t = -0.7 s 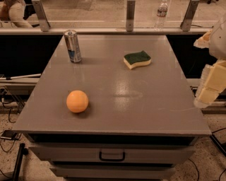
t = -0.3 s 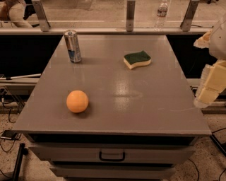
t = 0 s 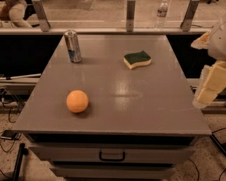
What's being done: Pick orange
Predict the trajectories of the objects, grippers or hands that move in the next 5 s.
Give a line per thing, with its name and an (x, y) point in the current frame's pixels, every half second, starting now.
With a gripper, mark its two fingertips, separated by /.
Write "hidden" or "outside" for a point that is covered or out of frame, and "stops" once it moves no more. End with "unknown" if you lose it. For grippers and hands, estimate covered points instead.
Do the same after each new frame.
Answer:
robot gripper: (198, 106)/(192, 45) (171, 106)/(158, 48) (144, 106)/(125, 52) (127, 108)/(111, 59) (112, 109)/(99, 64) (100, 112)/(88, 69) (89, 117)/(76, 75) (87, 121)/(72, 79) (86, 125)/(69, 82) (78, 119)/(68, 94) (76, 117)/(67, 98)

